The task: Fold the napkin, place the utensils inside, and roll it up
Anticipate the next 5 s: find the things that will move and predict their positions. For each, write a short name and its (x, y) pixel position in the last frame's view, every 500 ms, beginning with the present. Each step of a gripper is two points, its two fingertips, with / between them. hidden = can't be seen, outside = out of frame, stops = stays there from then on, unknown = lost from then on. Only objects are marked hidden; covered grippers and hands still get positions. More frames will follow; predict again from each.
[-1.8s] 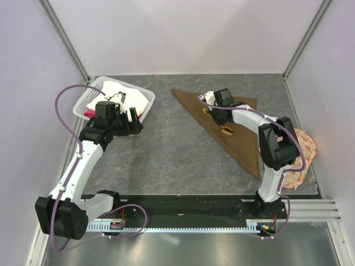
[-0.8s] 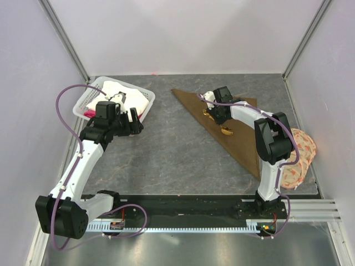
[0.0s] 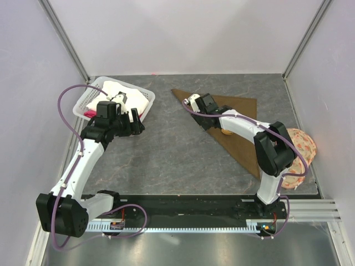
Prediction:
brown cloth napkin: (229, 123) (229, 123) (229, 123) (227, 123) (217, 129) stops
gold spoon: (219, 123) (219, 123) (219, 123) (217, 124) (206, 130) stops
robot's left gripper: (129, 129)/(144, 127) (130, 130)/(144, 128) (130, 130)/(144, 129) (130, 130)/(145, 129) (131, 130)/(145, 129) (132, 131)/(146, 129) (135, 130)/(148, 129) (135, 130)/(148, 129) (135, 130)/(149, 129) (138, 131)/(151, 130) (140, 132)/(153, 131)
robot's right gripper: (204, 125)/(208, 122) (205, 129)/(208, 126) (206, 129)/(207, 128) (206, 129)/(206, 129) (193, 136)/(193, 136) (201, 139)/(214, 137) (235, 163)/(246, 171) (239, 168)/(247, 174) (242, 170)/(248, 174) (236, 165)/(244, 174) (236, 172)/(240, 181)

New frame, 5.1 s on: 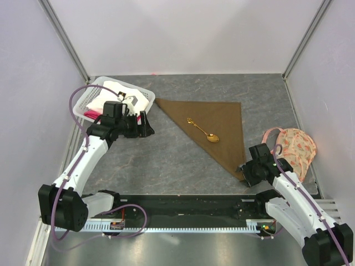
brown cloth napkin: (215, 130) (215, 130) (215, 130) (215, 130) (215, 130) (213, 128) (210, 125) (207, 122) (205, 120) stops
robot's right gripper: (236, 172)/(240, 181) (239, 176)/(242, 184) (241, 178)/(243, 185) (242, 179)/(244, 186) (243, 183)/(243, 186) (245, 182)/(245, 182) (248, 161)/(248, 161) (217, 135)/(217, 135) (193, 123)/(193, 123) (186, 123)/(186, 123) (185, 126)/(185, 126)

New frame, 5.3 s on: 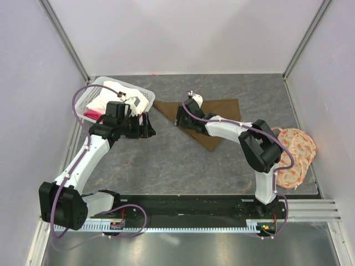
brown cloth napkin: (204, 119) (204, 119) (204, 119) (204, 119) (204, 120) (209, 124) (218, 136) (221, 140) stops
gold spoon: hidden (203, 131) (203, 131) (203, 131) (204, 131) (209, 135) (220, 147) (224, 151) stops
robot's left gripper: (141, 133)/(155, 133) (141, 133)/(155, 133) (141, 133)/(155, 133) (141, 134)/(155, 133) (141, 134)/(155, 133) (146, 135)/(158, 133) (154, 154)/(164, 150) (159, 150)/(167, 144) (164, 139)/(170, 133) (165, 136)/(168, 133) (166, 134)/(167, 133)
robot's right gripper: (176, 122)/(186, 124) (201, 130)/(209, 133) (214, 148)/(219, 151) (212, 149)/(214, 152) (212, 148)/(213, 149) (224, 152)/(224, 152) (245, 164)/(245, 164) (242, 160)/(253, 167) (242, 151)/(253, 158) stops

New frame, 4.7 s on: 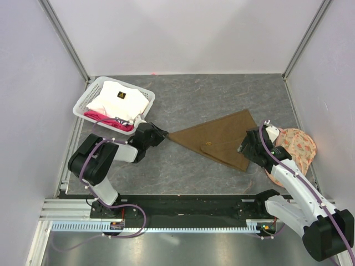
brown cloth napkin: (221, 140) (221, 140) (226, 140) (231, 140) (233, 141) stops
robot's left gripper: (166, 135)/(168, 133) (166, 133)/(166, 133) (177, 136)/(177, 136) (210, 140)/(210, 140) (233, 149)/(233, 149) (240, 154)/(240, 154) (243, 161)/(243, 161) (245, 162)/(245, 162) (243, 161)/(251, 165) (214, 148)/(222, 150) (192, 144)/(200, 143)
robot's right gripper: (240, 149)/(252, 156) (239, 149)/(251, 155) (239, 144)/(251, 150) (240, 134)/(253, 140) (242, 133)/(254, 139) (243, 133)/(255, 140) (243, 133)/(255, 140) (242, 135)/(254, 142) (247, 135)/(261, 142) (247, 151)/(261, 159) (244, 161)/(253, 167)

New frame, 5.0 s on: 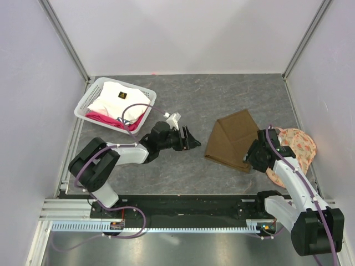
brown cloth napkin: (234, 141) (234, 141) (234, 141) (234, 141) (234, 141) (232, 141) (223, 142) (209, 145) (203, 146) stops
robot's left gripper: (192, 144)/(201, 144) (196, 147)/(204, 146) (199, 152)/(206, 151) (203, 152)/(209, 151) (206, 153)/(210, 152) (208, 154)/(208, 154) (196, 153)/(196, 153) (181, 155)/(181, 155) (178, 157)/(178, 157) (177, 157)/(177, 157) (174, 159)/(178, 156)
robot's right gripper: (244, 162)/(253, 167) (246, 165)/(251, 168) (249, 167)/(249, 167) (247, 169)/(248, 169) (247, 169)/(248, 169) (246, 168)/(248, 169) (239, 154)/(246, 157) (201, 158)/(212, 155) (182, 170)/(191, 161) (186, 168)/(193, 161) (190, 166)/(190, 165)

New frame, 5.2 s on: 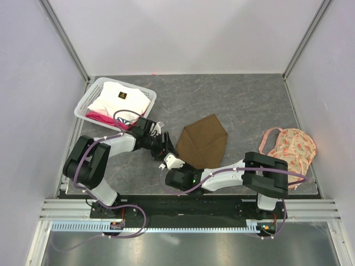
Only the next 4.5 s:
brown cloth napkin: (201, 147) (199, 152) (197, 156) (199, 160) (199, 160) (199, 158) (200, 156) stops
robot's left gripper: (170, 159)/(178, 155) (160, 159)/(170, 155) (157, 157)/(166, 155) (164, 153)/(172, 155) (168, 157)/(175, 162) (170, 161)/(177, 166) (172, 160)/(179, 163) (162, 153)/(173, 157) (162, 157)/(173, 161) (167, 154)/(174, 157)
robot's right gripper: (190, 166)/(190, 166) (186, 171)/(186, 171) (183, 174)/(183, 174) (182, 176)/(182, 176) (182, 175)/(182, 175) (182, 173)/(182, 173) (182, 171)/(182, 171) (183, 169)/(183, 169) stops

